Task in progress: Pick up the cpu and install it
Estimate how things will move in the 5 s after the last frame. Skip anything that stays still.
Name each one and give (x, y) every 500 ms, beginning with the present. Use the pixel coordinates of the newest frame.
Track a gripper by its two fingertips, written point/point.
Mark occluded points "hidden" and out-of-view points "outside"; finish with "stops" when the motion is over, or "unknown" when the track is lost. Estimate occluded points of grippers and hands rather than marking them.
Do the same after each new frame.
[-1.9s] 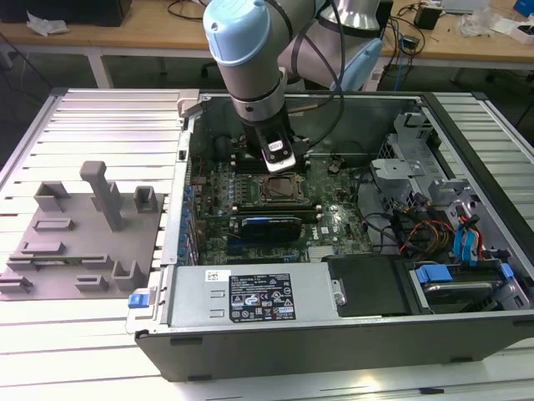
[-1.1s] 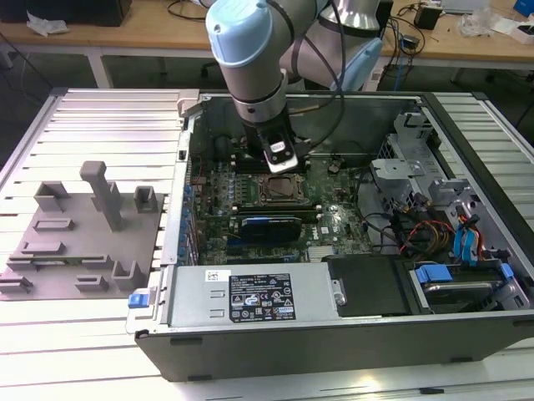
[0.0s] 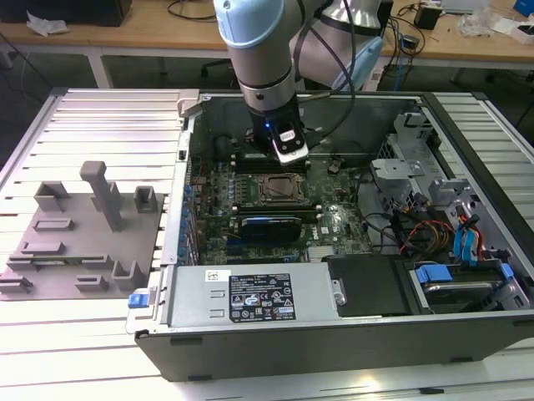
gripper: (288, 165)/(287, 165) (287, 175)/(286, 175) (282, 185)/(282, 185) (284, 189)/(283, 189) (285, 184)/(285, 184) (286, 183)/(285, 183) (286, 183)/(285, 183) (286, 183)/(285, 183) (286, 186)/(286, 186) stops

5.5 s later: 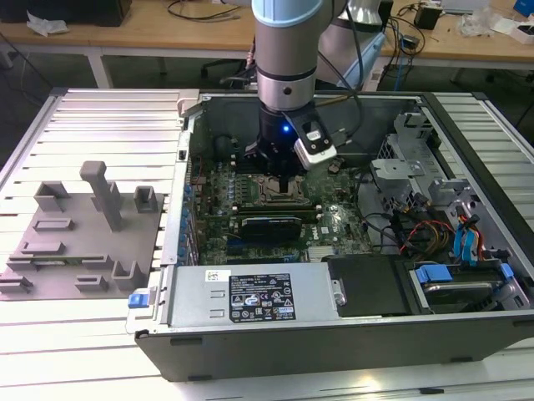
gripper: (284, 190)/(284, 190) (285, 193)/(284, 193) (285, 195)/(285, 195) (284, 195)/(283, 195) (278, 198)/(278, 198) (276, 201)/(276, 201) (273, 201)/(273, 201) (273, 201)/(273, 201) (272, 202)/(272, 202) (269, 202)/(269, 202) (267, 202)/(267, 202)

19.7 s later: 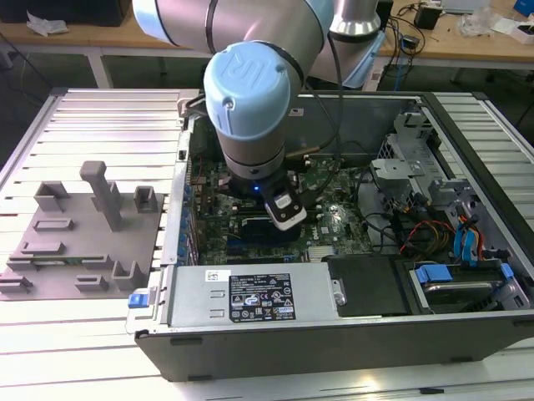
gripper: (261, 201)/(261, 201) (261, 200)/(261, 200) (261, 200)/(260, 200) (260, 199)/(260, 199) (260, 199)/(260, 199) (261, 193)/(261, 193) (271, 197)/(271, 197) (273, 191)/(272, 191) (279, 191)/(279, 191) (283, 185)/(283, 185) (284, 180)/(284, 180)

